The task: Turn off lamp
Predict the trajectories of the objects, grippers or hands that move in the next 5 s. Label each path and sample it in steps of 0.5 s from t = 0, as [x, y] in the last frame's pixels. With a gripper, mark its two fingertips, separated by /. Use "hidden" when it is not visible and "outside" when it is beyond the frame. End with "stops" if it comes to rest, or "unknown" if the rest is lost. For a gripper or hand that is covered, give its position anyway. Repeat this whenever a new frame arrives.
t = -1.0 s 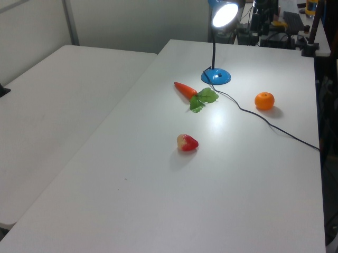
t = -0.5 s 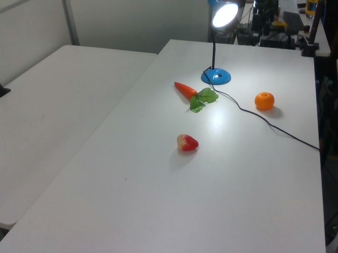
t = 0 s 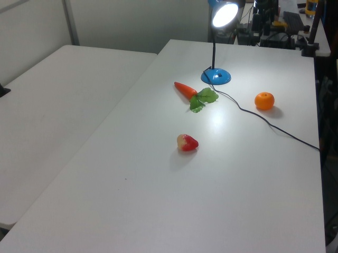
gripper: [266, 36]/[257, 42] [264, 41]/[259, 44] [258, 47]/[257, 47] [250, 55]/[249, 55] [238, 65]/[237, 65] [229, 68]/[229, 68] [223, 70]/[222, 70] [220, 72]/[220, 72] [220, 74]/[220, 74] [220, 76]/[220, 76] [222, 78]/[222, 78]

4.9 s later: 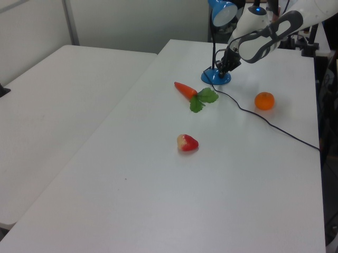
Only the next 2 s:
gripper: [221, 77]/[221, 77] [229, 73]/[229, 73] [244, 68]/[242, 69] [260, 55]/[252, 63] [268, 41]/[261, 49]

